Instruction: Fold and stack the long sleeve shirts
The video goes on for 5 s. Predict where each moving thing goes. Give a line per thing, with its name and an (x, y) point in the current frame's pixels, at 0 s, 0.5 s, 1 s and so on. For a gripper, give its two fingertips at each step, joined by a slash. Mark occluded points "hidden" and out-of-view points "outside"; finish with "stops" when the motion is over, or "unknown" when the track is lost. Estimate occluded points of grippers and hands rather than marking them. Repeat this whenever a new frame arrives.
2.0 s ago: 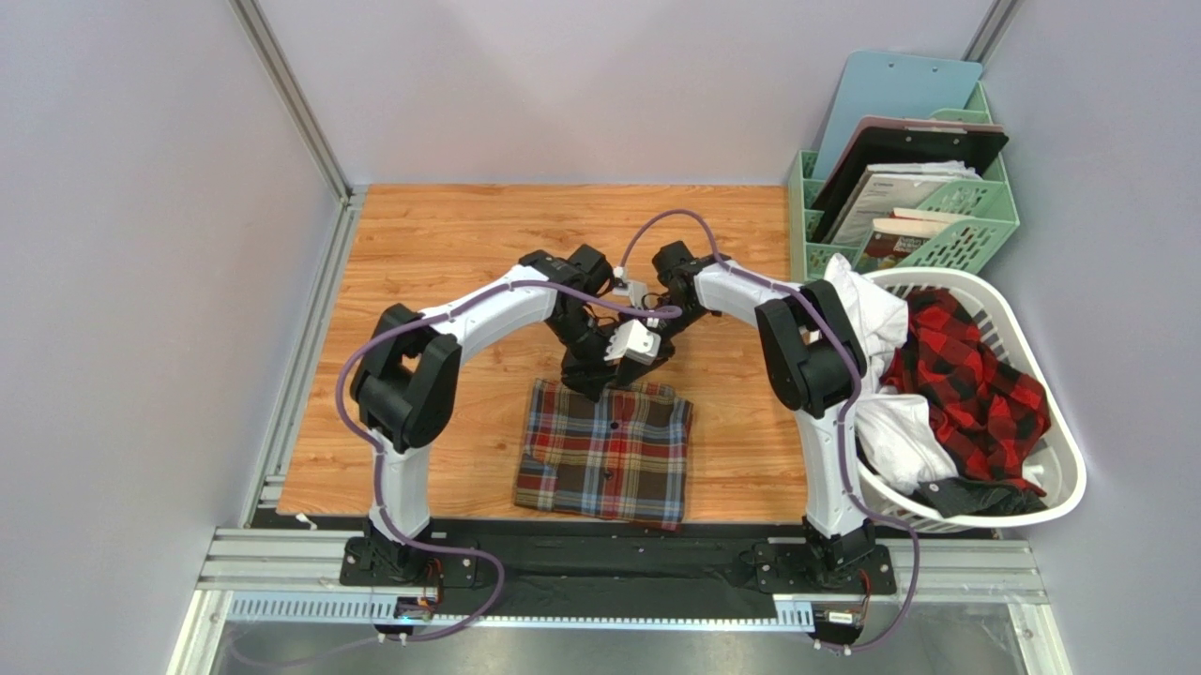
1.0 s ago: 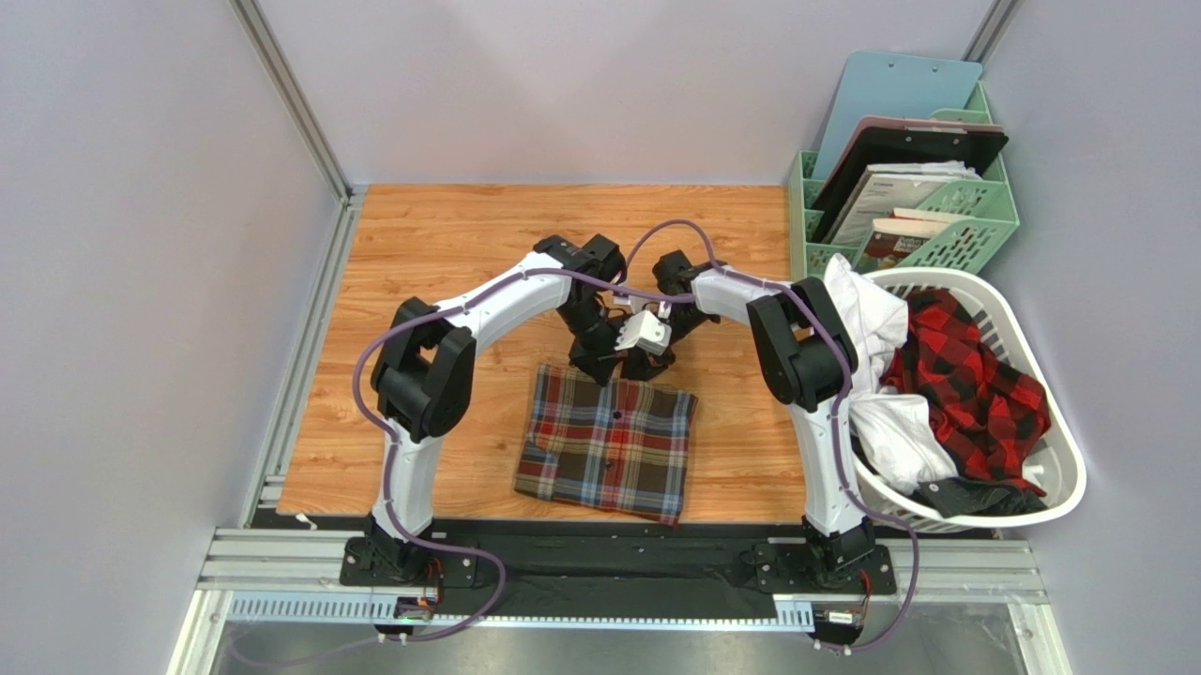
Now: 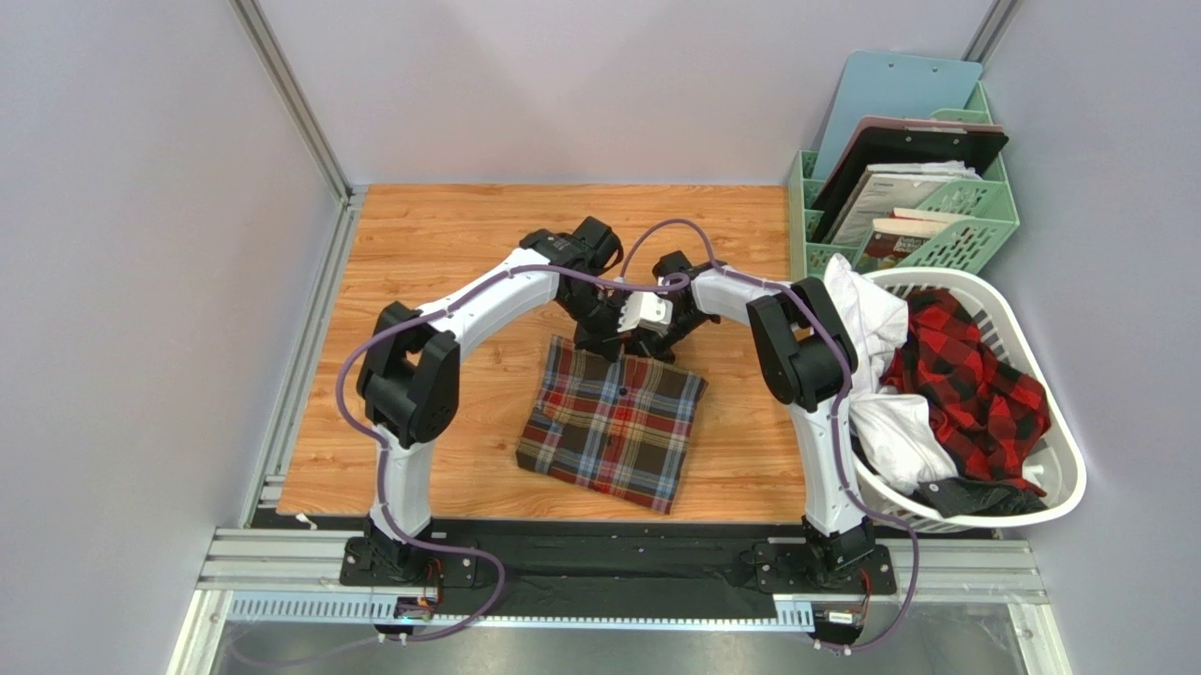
folded multicolour plaid shirt: (612, 424) (610, 429) (610, 429) (635, 389) (635, 376) (643, 370) (645, 372) (645, 373) (633, 366) (525, 259) (554, 324)
robot's left gripper: (617, 361)/(617, 361) (590, 336)/(591, 349) (584, 371)/(593, 377) (551, 407)/(564, 405) (544, 364)/(557, 365) (538, 362)/(551, 358) (560, 369)/(579, 359) (605, 366)/(620, 354) (605, 360)/(605, 360) (525, 234)/(525, 234) (570, 365)/(570, 367)
robot's right gripper: (621, 392)/(622, 391) (641, 353)/(657, 348) (646, 401)/(656, 399) (625, 331)/(640, 324) (641, 381)/(657, 368) (675, 430)/(687, 410) (663, 378)/(687, 341) (668, 388)/(691, 355) (659, 389)/(685, 361) (685, 348)/(717, 332) (691, 378)/(723, 372)

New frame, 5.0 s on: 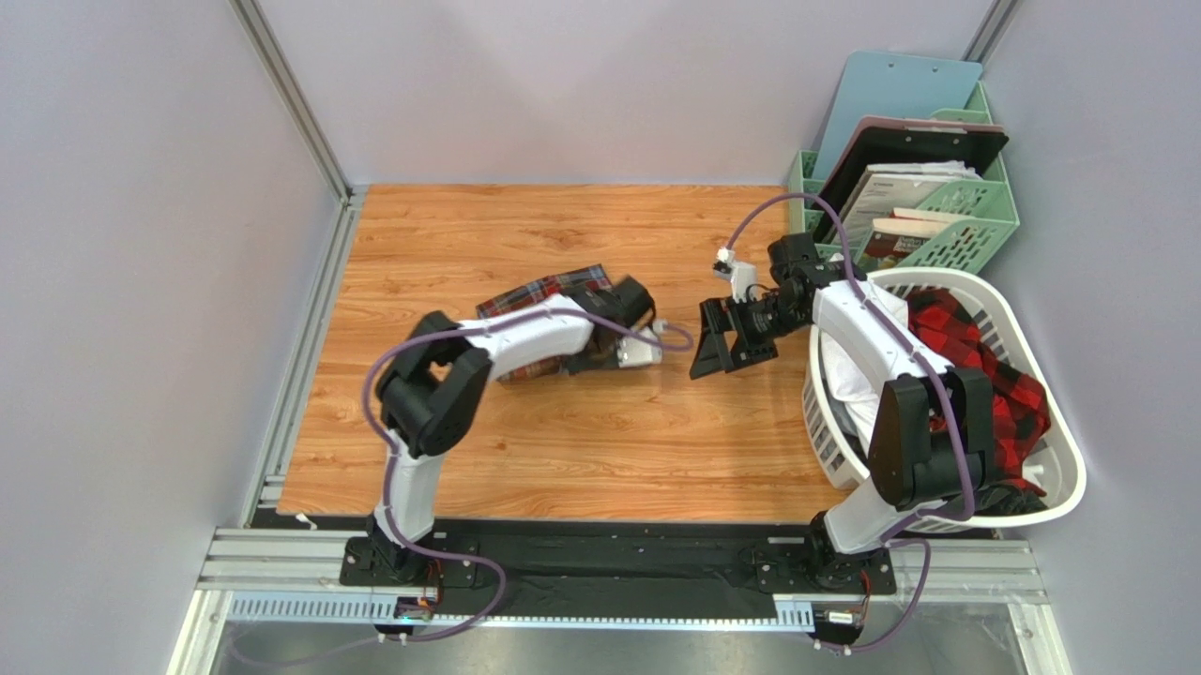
folded multicolour plaid shirt: (554, 323) (571, 352) (574, 358) (574, 358) (573, 360) (578, 368) (604, 419) (588, 422) (576, 413) stops
robot's left gripper: (568, 356)/(568, 357) (595, 381)/(601, 411) (541, 361)/(550, 387) (601, 442)/(602, 446) (538, 342)/(552, 372) (537, 400)/(537, 400) (605, 377)/(616, 410) (497, 363)/(523, 382) (502, 366)/(515, 365) (485, 385)/(503, 386) (489, 392)/(504, 394)
robot's right gripper: (691, 375)/(723, 369) (694, 389)/(724, 387) (653, 390)/(671, 391) (624, 340)/(624, 340) (651, 327)/(659, 328) (684, 370)/(695, 373) (688, 376)/(706, 379) (635, 385)/(636, 385) (619, 319)/(629, 306) (637, 390)/(650, 382) (633, 390)/(645, 384)

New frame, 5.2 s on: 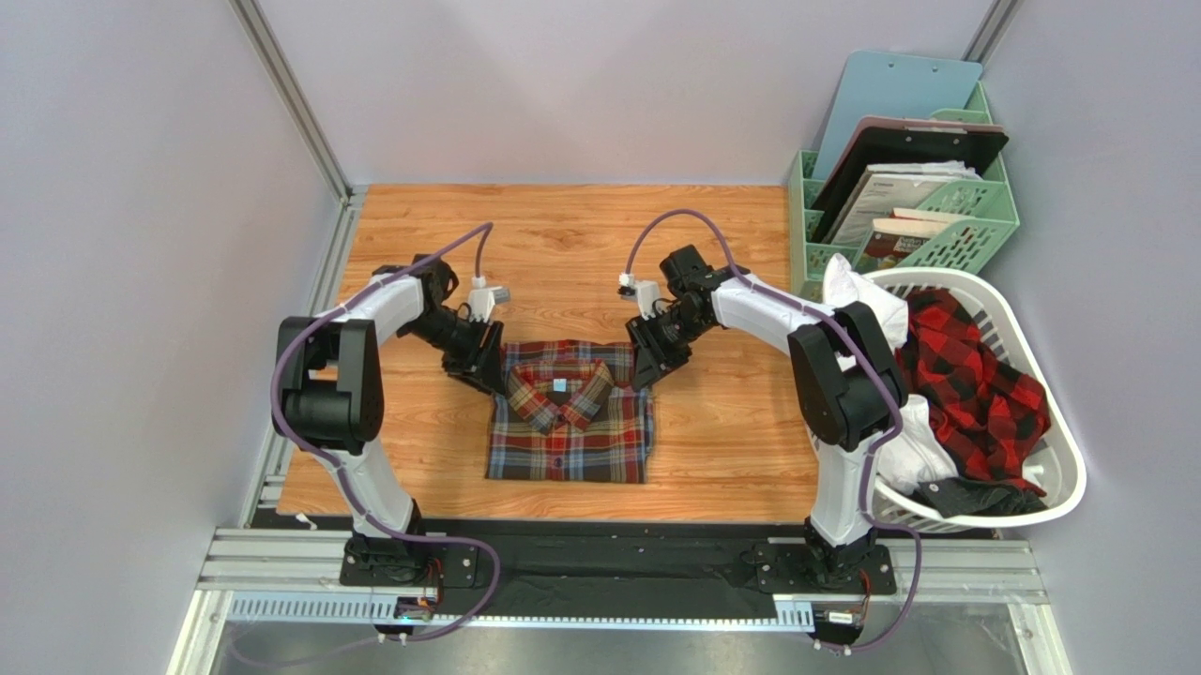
folded multicolour plaid shirt: (572, 411) (571, 409) (576, 399) (580, 389) (578, 383) (578, 384) (578, 385) (625, 357) (704, 309) (715, 304) (712, 298)
robot's left gripper: (494, 392)/(506, 393) (503, 384)/(503, 384) (505, 355)/(505, 355) (508, 360)/(508, 360) (500, 354)/(500, 354) (453, 317)/(491, 328) (440, 305)/(485, 316) (426, 312)/(473, 321) stops
robot's right gripper: (634, 389)/(642, 385) (638, 385)/(638, 385) (650, 348)/(650, 348) (653, 360)/(653, 360) (641, 334)/(642, 334) (641, 327)/(675, 311) (563, 407)/(600, 374) (579, 387)/(620, 363) (689, 331)/(729, 312) (687, 314)/(728, 297) (689, 379)/(738, 373)

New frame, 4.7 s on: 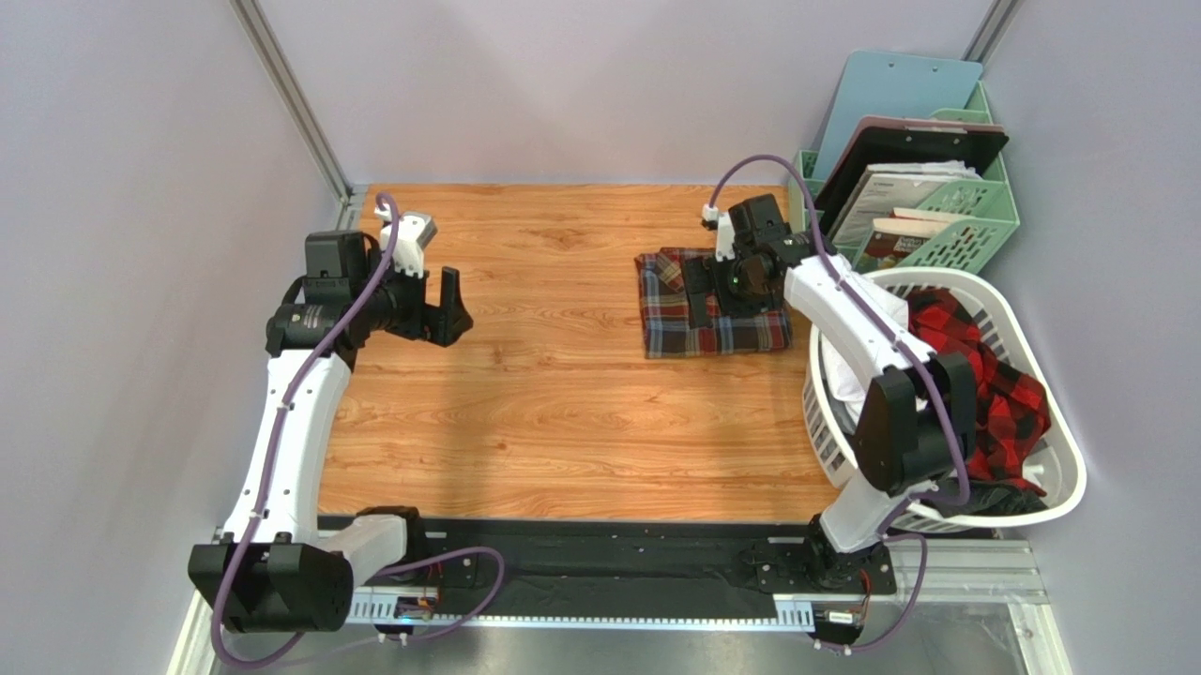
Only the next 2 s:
folded multicolour plaid shirt: (715, 304) (710, 293) (703, 258) (707, 233) (708, 231)
robot's left gripper: (424, 307)/(470, 320) (424, 311)/(469, 324) (424, 311)/(469, 322) (434, 308)/(476, 320) (446, 328)/(484, 341)
robot's right gripper: (691, 327)/(739, 316) (688, 386)/(737, 382) (670, 307)/(717, 307) (677, 278)/(723, 275) (704, 262)/(757, 250)

